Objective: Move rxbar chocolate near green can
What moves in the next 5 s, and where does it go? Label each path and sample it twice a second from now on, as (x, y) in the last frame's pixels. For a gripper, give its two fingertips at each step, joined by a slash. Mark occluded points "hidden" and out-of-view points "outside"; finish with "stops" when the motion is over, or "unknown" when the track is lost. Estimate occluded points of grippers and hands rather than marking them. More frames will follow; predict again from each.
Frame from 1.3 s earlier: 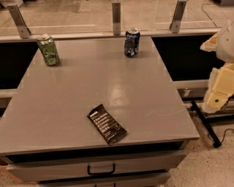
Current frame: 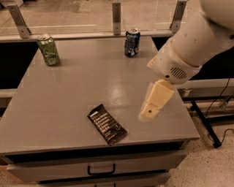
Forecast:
dark chocolate rxbar: (107, 124) (107, 124) (107, 124) (107, 124) (107, 124) (107, 123) (108, 118) (109, 112) (108, 102) (106, 89) (104, 77)
robot gripper with yellow fingers: (143, 119)/(148, 65) (123, 127)/(134, 78) (102, 135)/(120, 91) (87, 141)/(112, 103) (91, 133)/(112, 113) (95, 128)/(110, 115) (96, 122)/(109, 112) (96, 117)/(110, 107) (95, 106)/(109, 97) (93, 94)/(107, 84) (91, 82)/(105, 72)

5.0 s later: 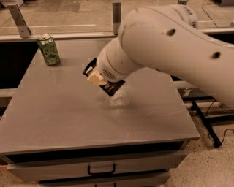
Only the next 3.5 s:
dark chocolate rxbar: (104, 77) (85, 71) (73, 69) (68, 67) (68, 63) (67, 66) (66, 68) (66, 68)
robot gripper with yellow fingers: (91, 82)/(105, 72) (74, 75)/(87, 66) (63, 73)/(75, 65) (58, 72)/(70, 64) (58, 66)/(69, 59) (56, 67)/(71, 57) (55, 68)/(74, 51) (60, 64)/(81, 39)

